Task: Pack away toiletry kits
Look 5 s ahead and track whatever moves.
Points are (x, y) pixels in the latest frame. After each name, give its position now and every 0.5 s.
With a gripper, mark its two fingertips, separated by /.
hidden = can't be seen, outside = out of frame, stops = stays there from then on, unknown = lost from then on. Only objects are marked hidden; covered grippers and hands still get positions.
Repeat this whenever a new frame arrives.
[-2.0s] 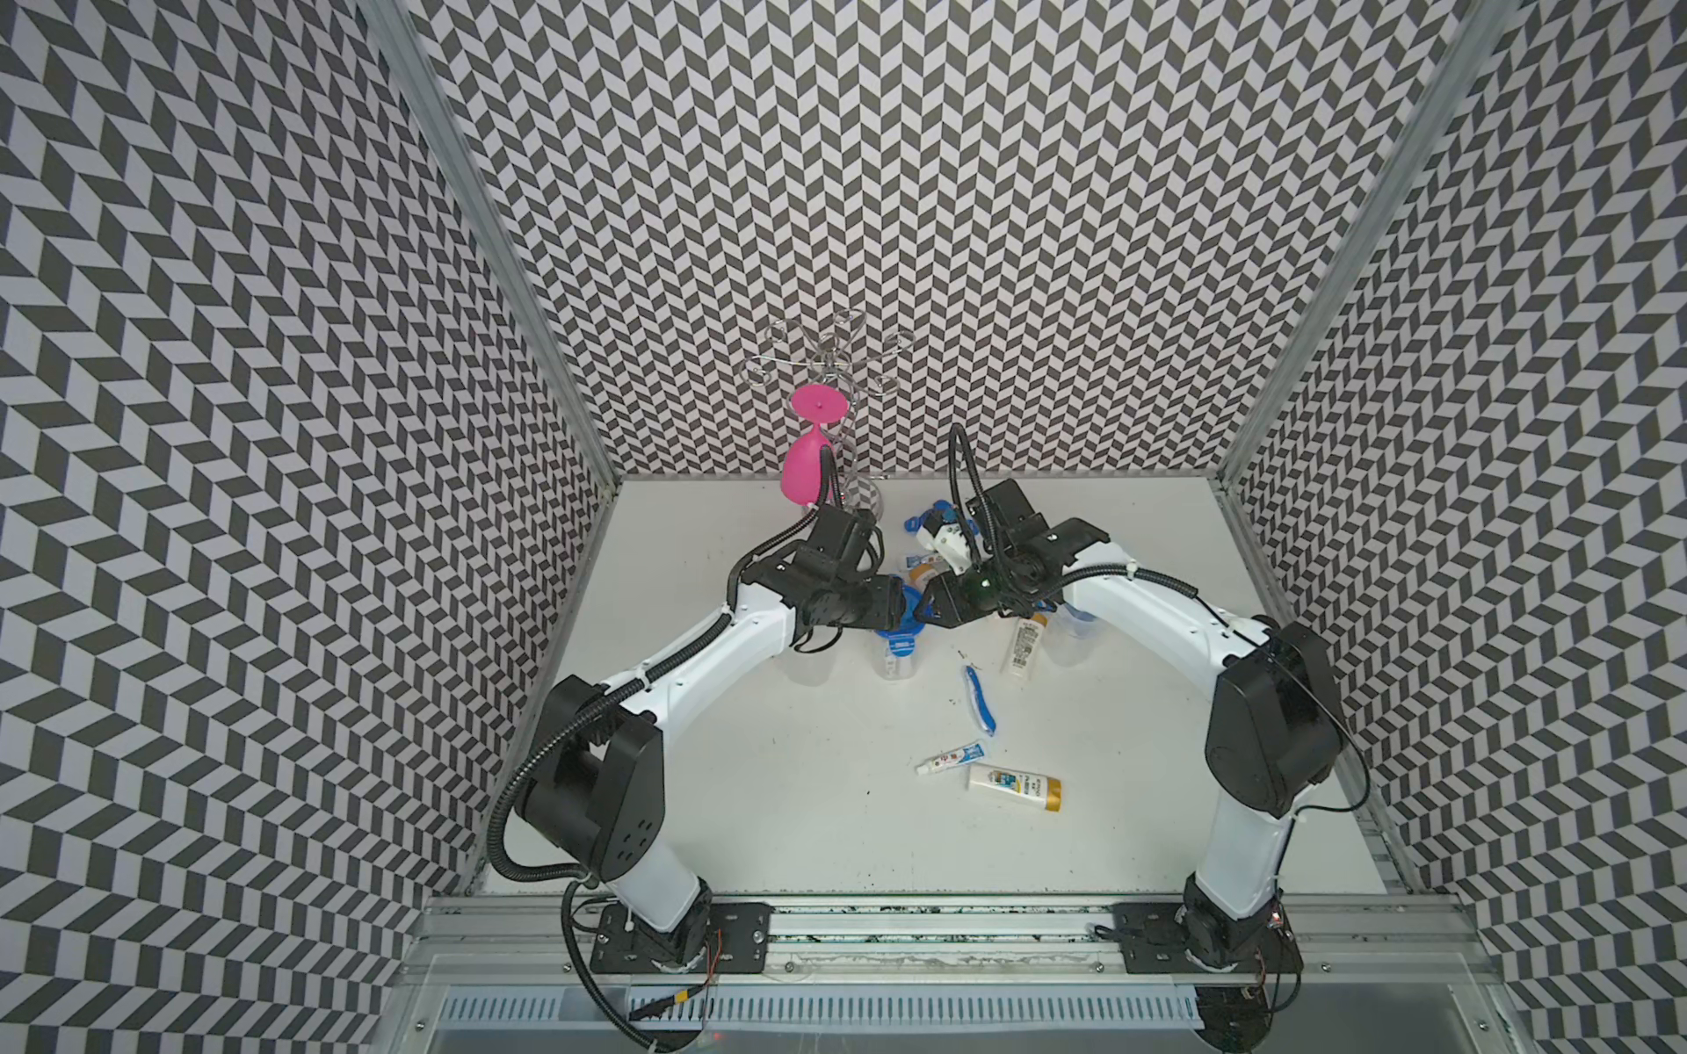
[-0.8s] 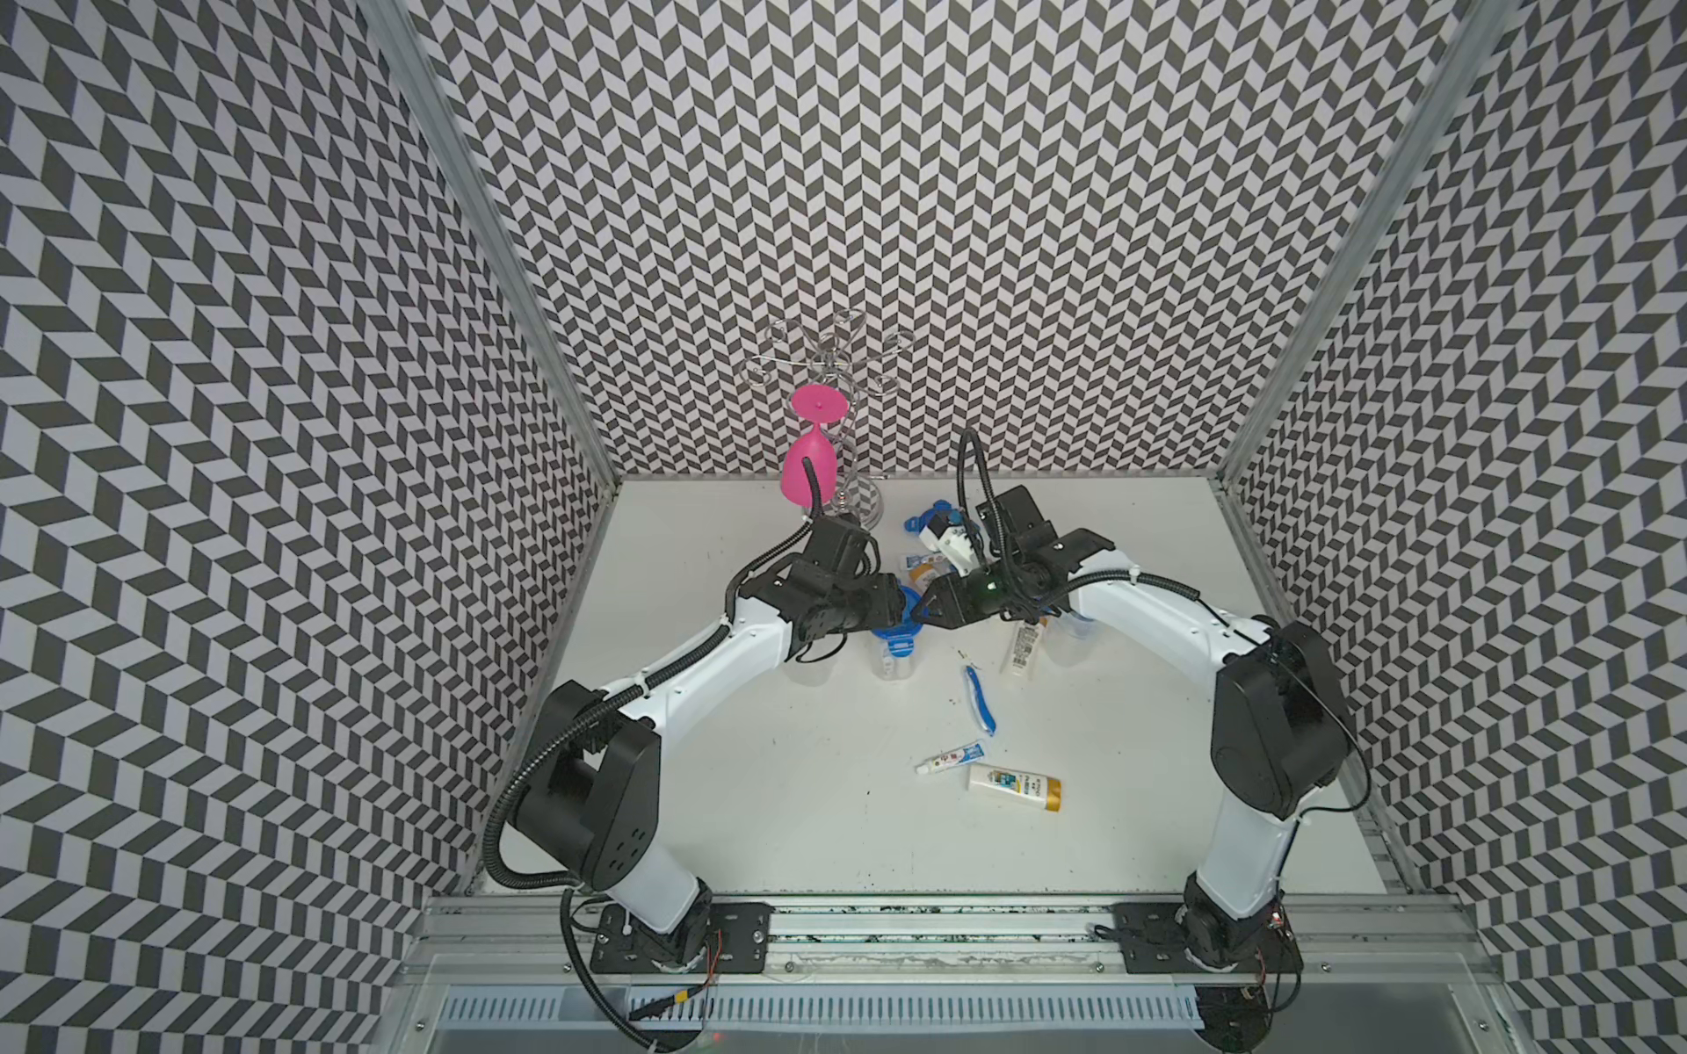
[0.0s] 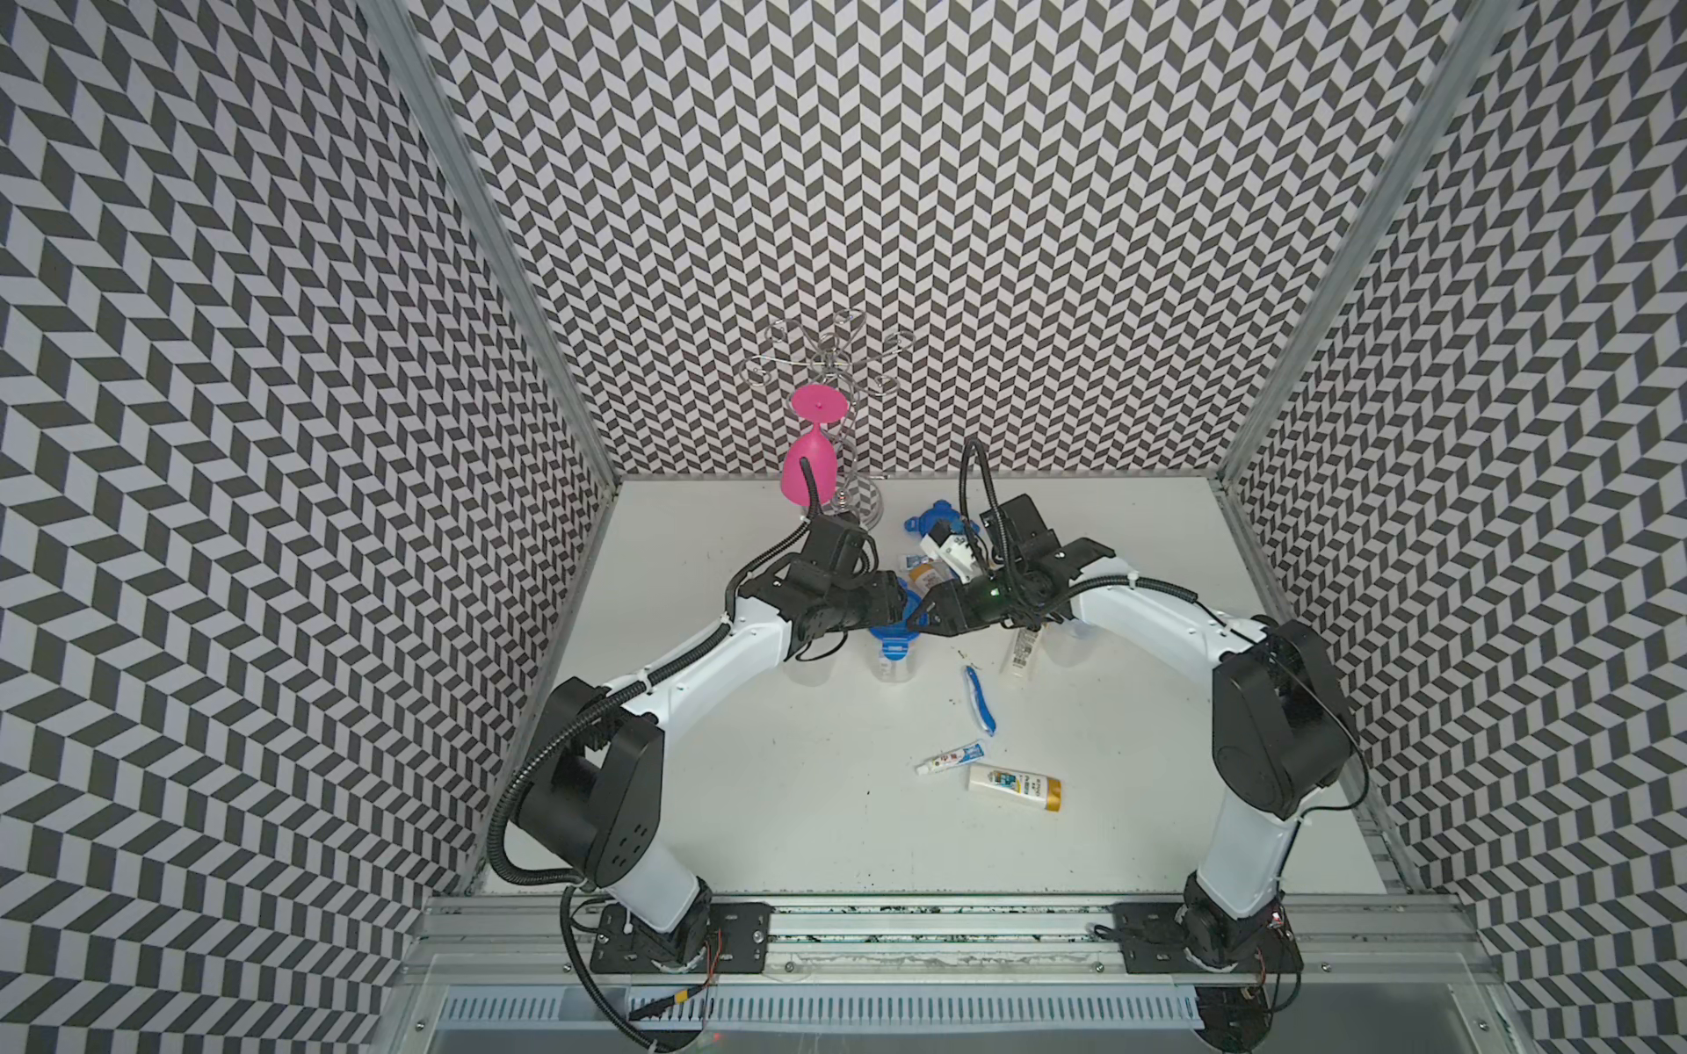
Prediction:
clear container with blue lid: (894, 635) (896, 640) (894, 640) (894, 643) (898, 642) (902, 641) (906, 639) (908, 641) (908, 643) (896, 635) (843, 577)
left gripper: (902, 622)/(904, 596) (902, 632)/(904, 603) (886, 609)/(888, 572) (907, 617)/(912, 585) (907, 621)/(912, 592) (907, 625)/(912, 598) (913, 629)/(918, 598) (935, 636)/(943, 599) (946, 645)/(957, 606) (936, 635)/(946, 596) (880, 569)/(886, 532)
right gripper: (917, 611)/(931, 635) (923, 601)/(936, 627) (938, 635)/(952, 661) (917, 651)/(931, 672) (921, 649)/(933, 670) (924, 646)/(935, 668) (933, 650)/(945, 673) (950, 649)/(967, 674) (966, 642)/(989, 669) (994, 624)/(1017, 651) (978, 577)/(999, 606)

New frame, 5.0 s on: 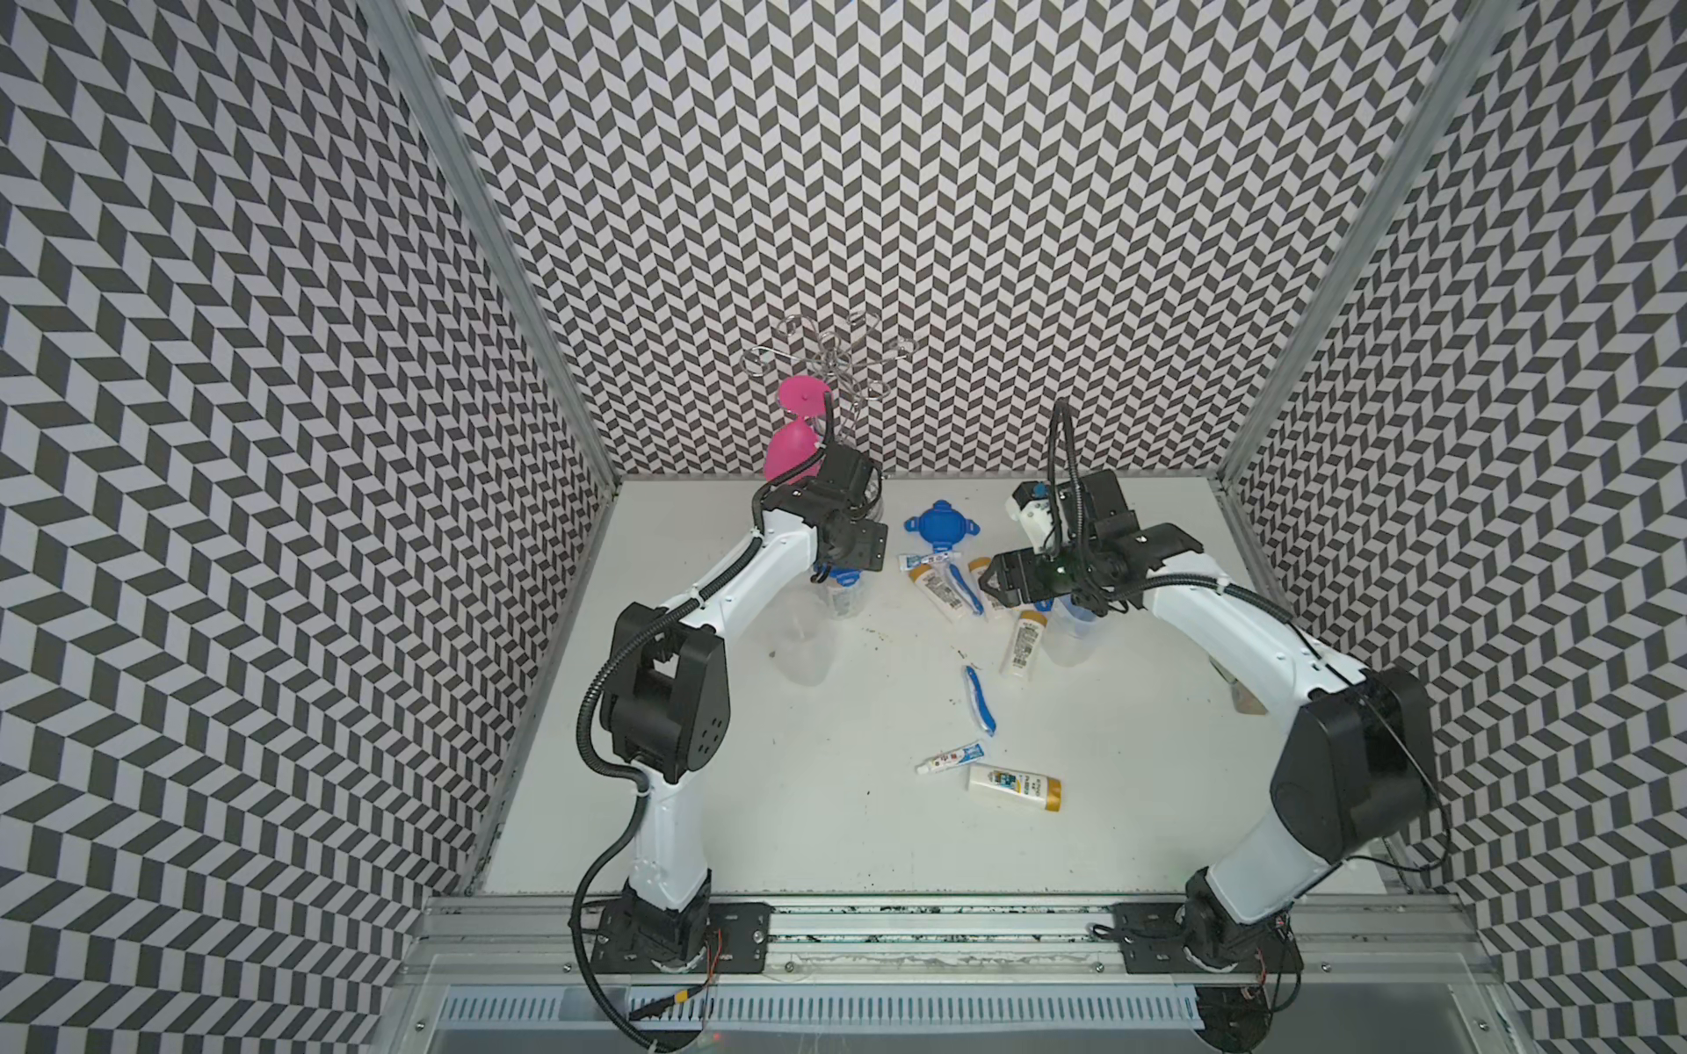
small orange-capped bottle: (933, 582) (933, 582) (933, 582) (933, 582) (933, 582) (930, 582) (925, 580) (925, 580) (919, 588) (915, 621) (860, 629)
left gripper: (880, 569)/(886, 532) (886, 561)/(891, 524) (874, 557)/(878, 516) (798, 595)/(797, 548) (810, 593)/(804, 548) (813, 590)/(807, 545) (817, 590)/(809, 545) (817, 590)/(809, 545) (869, 624)/(874, 585) (906, 636)/(914, 603) (861, 621)/(870, 599)
right gripper: (978, 577)/(999, 606) (959, 588)/(978, 617) (951, 594)/(970, 623) (932, 602)/(951, 629) (927, 610)/(945, 641) (920, 598)/(938, 630) (923, 601)/(938, 630) (925, 601)/(941, 624) (925, 620)/(943, 637) (904, 648)/(922, 667) (903, 625)/(926, 653)

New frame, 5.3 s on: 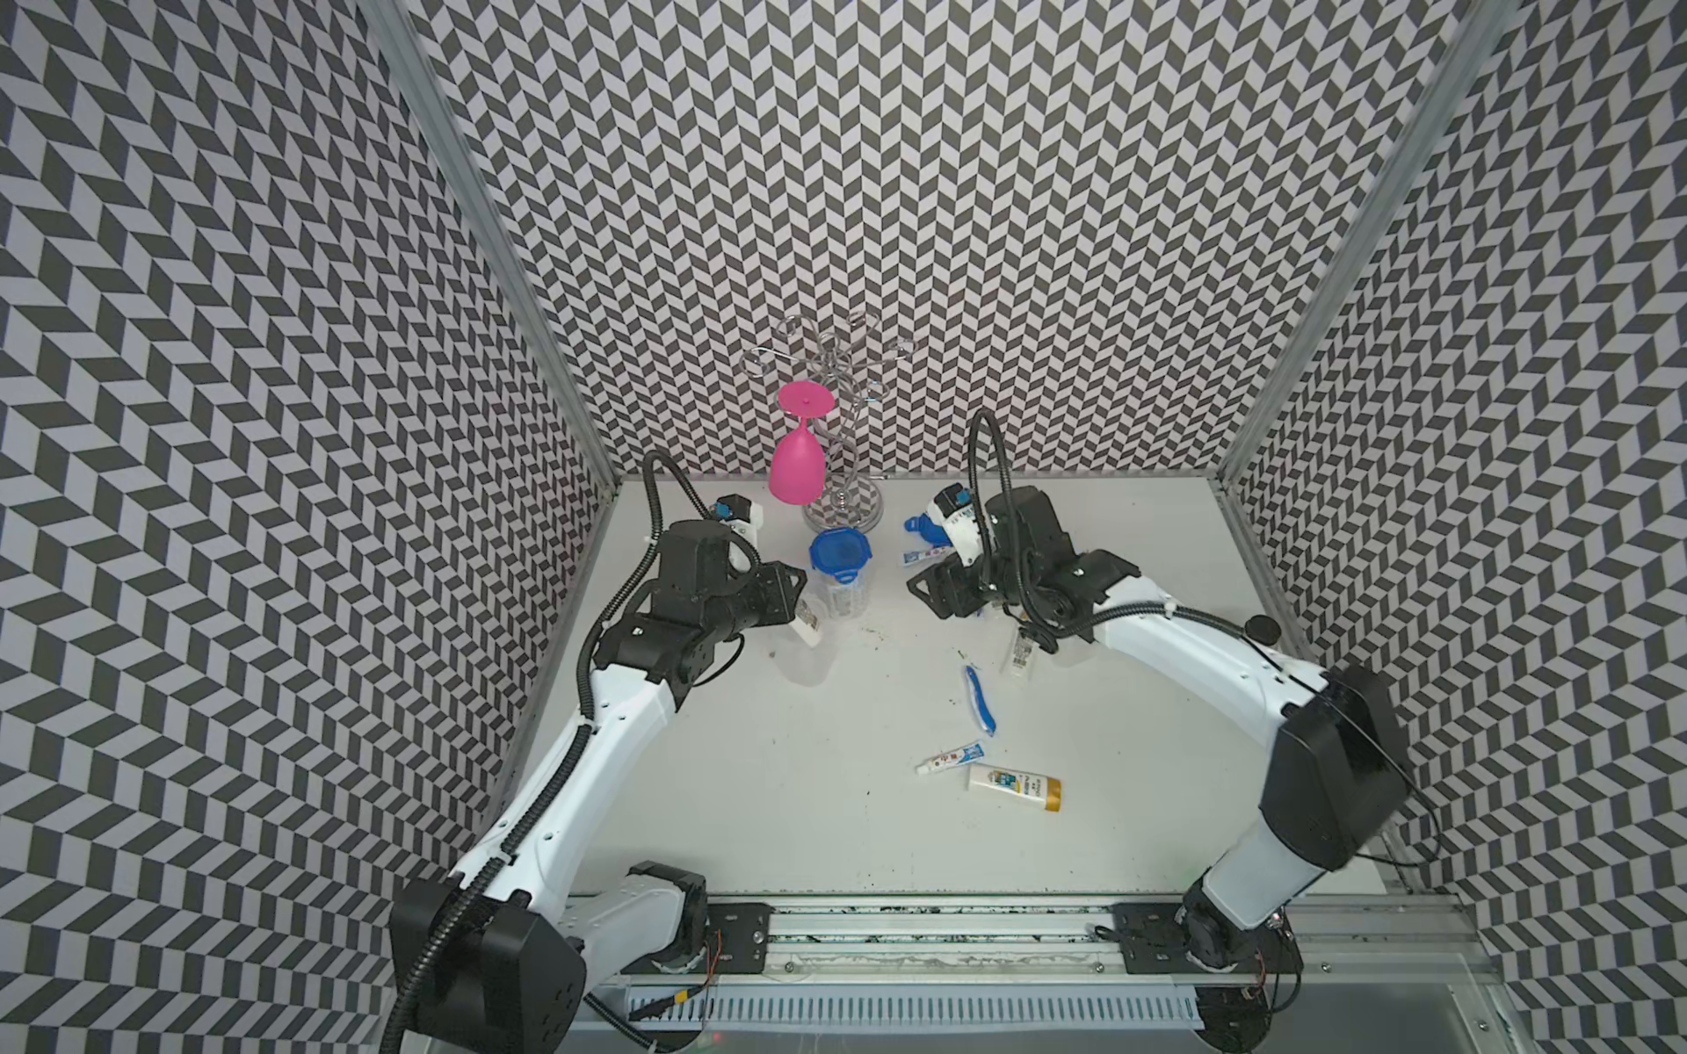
white tube with orange cap: (1015, 785) (1015, 785) (1015, 785) (1015, 785) (1015, 785) (1015, 785) (1010, 771) (1004, 762) (1002, 760) (1010, 751) (992, 720)
left gripper: (796, 609)/(804, 580) (785, 609)/(788, 585) (796, 614)/(796, 588) (804, 618)/(804, 593) (810, 621)/(810, 597) (812, 625)/(812, 601) (810, 627)/(810, 603) (807, 629)/(808, 600) (803, 631)/(806, 592) (812, 618)/(818, 572) (868, 634)/(881, 593)
right gripper: (909, 582)/(936, 614) (952, 572)/(970, 603) (988, 598)/(1007, 635) (998, 666)/(1014, 701) (1000, 734)/(1021, 768) (999, 777)/(1013, 810) (996, 758)/(1004, 789) (987, 741)/(998, 774) (981, 746)/(997, 780) (992, 745)/(1011, 776) (979, 725)/(998, 751)

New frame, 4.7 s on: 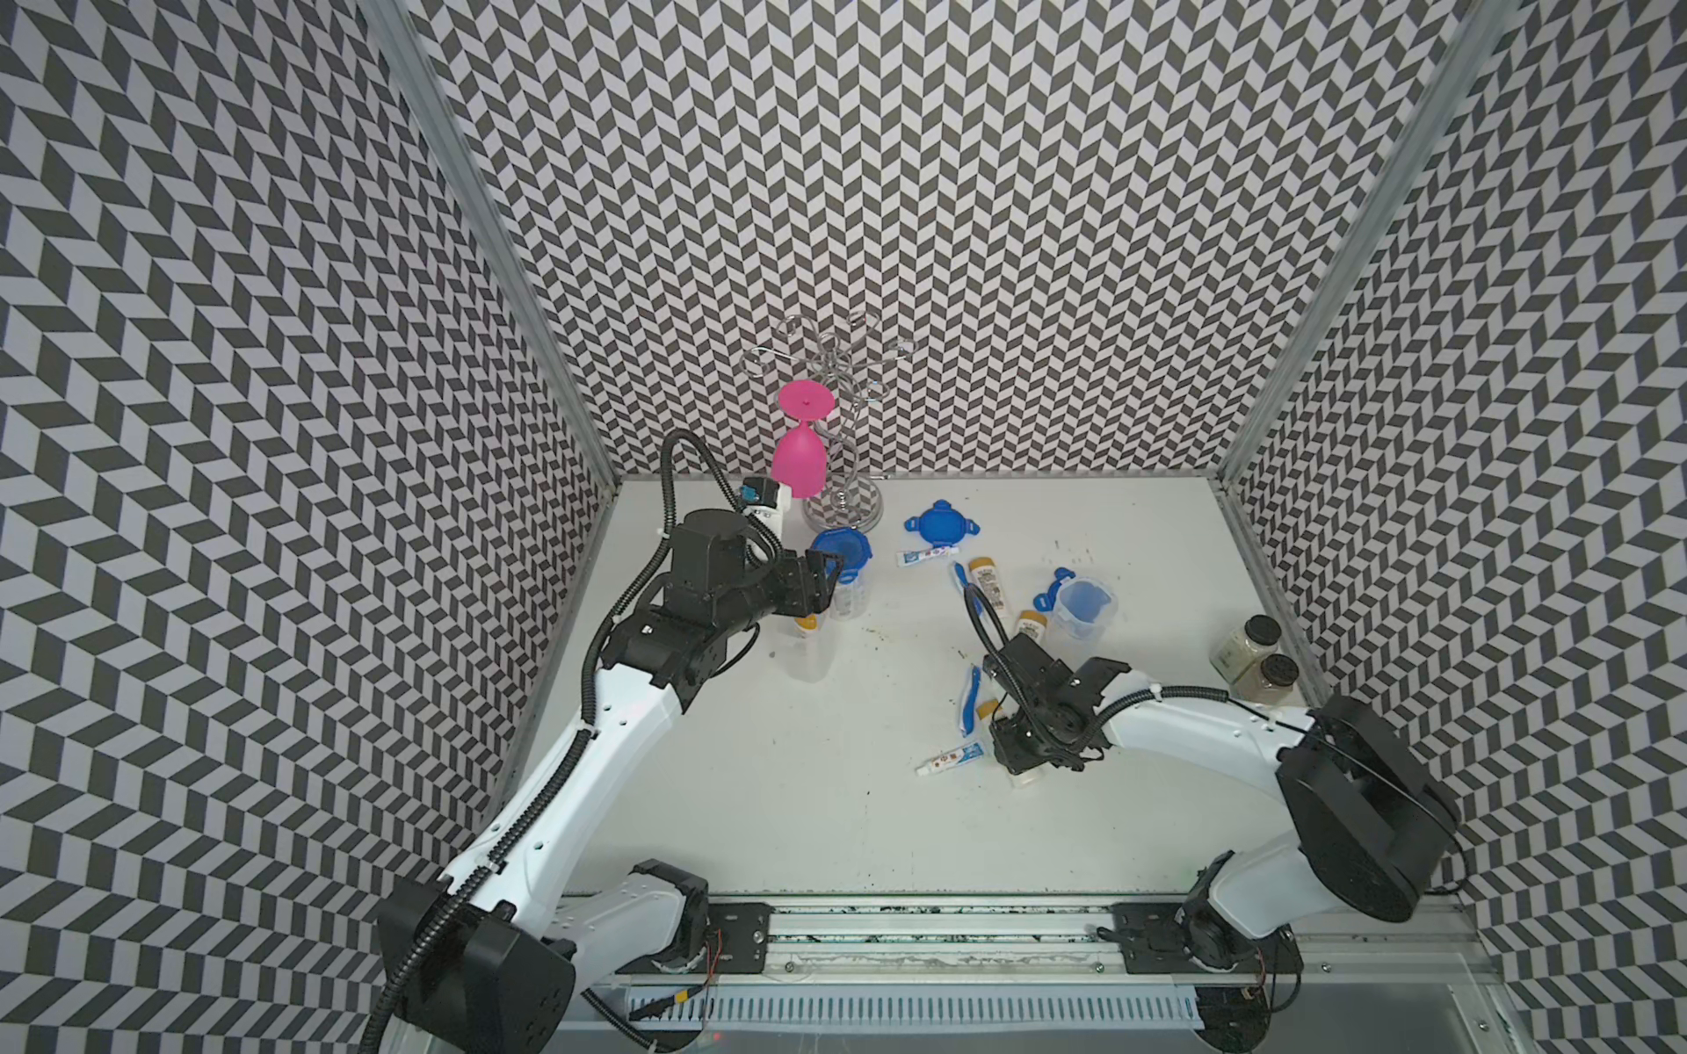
white tube with orange cap: (1007, 743) (982, 705) (954, 670) (896, 639) (807, 599) (795, 610) (794, 624) (796, 635) (795, 643) stops
blue toothbrush: (970, 701) hidden hidden (970, 701) (970, 701) (970, 701) (970, 701) hidden hidden (971, 690) (964, 664)
left gripper: (828, 609)/(838, 561) (895, 651)/(910, 614) (944, 678)/(962, 651) (898, 636)/(909, 618) (813, 604)/(816, 580) (806, 616)/(808, 594) (806, 632)/(808, 606) (809, 643)/(812, 614) (812, 650)/(814, 610) (821, 651)/(828, 605) (852, 648)/(870, 602)
right gripper: (994, 740)/(1012, 769) (969, 714)/(989, 739) (947, 690)/(970, 715) (938, 673)/(971, 715) (943, 665)/(974, 705) (950, 676)/(974, 713) (952, 683)/(971, 719) (952, 698)/(967, 733) (955, 702)/(973, 732) (960, 695)/(979, 719) (959, 677)/(977, 698)

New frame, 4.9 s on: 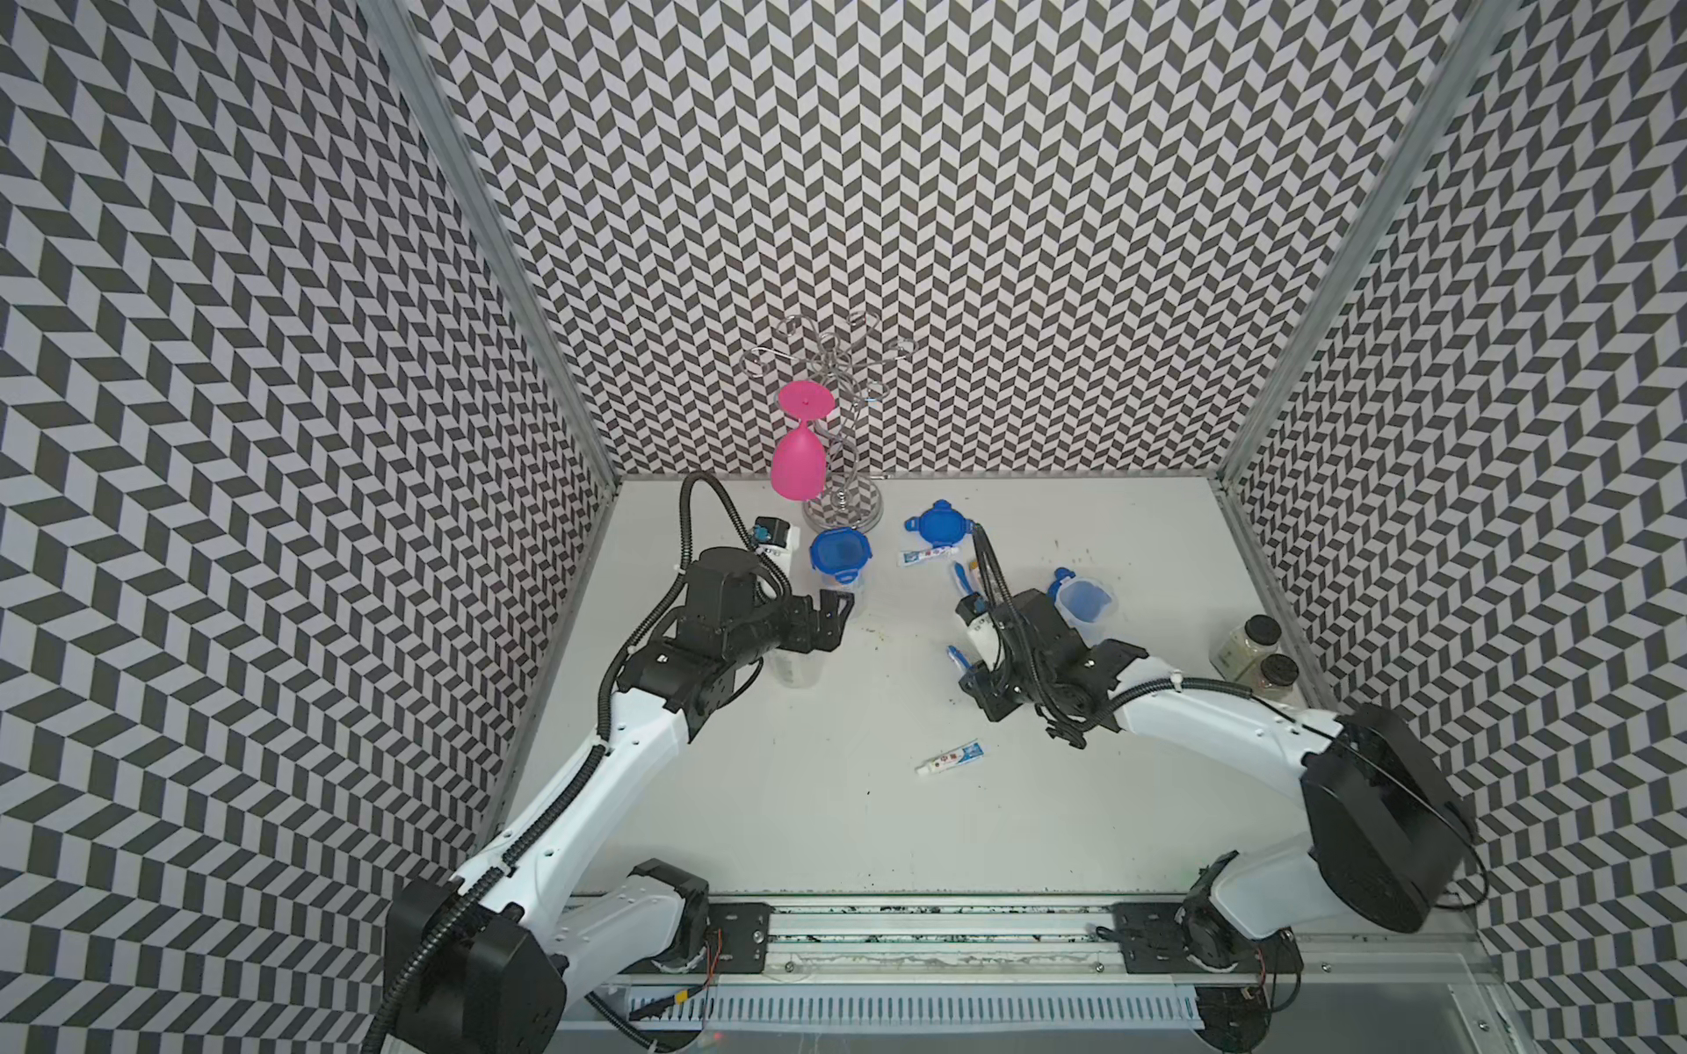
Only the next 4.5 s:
blue toothbrush: (967, 669) (954, 648) (944, 646) (915, 638) hidden hidden hidden (804, 646) stops
left gripper: (838, 646)/(854, 598) (902, 653)/(925, 616) (931, 648)/(948, 622) (889, 626)/(900, 608) (809, 622)/(811, 598) (805, 635)/(807, 611) (804, 640)/(807, 614) (799, 646)/(801, 603) (793, 643)/(799, 596) (804, 638)/(814, 590)
right gripper: (962, 682)/(981, 704) (947, 661)/(966, 679) (935, 660)/(960, 683) (925, 678)/(964, 716) (937, 728)/(970, 758) (945, 756)/(968, 781) (925, 751)/(949, 769) (912, 754)/(936, 777) (923, 759)/(944, 785) (933, 754)/(954, 780)

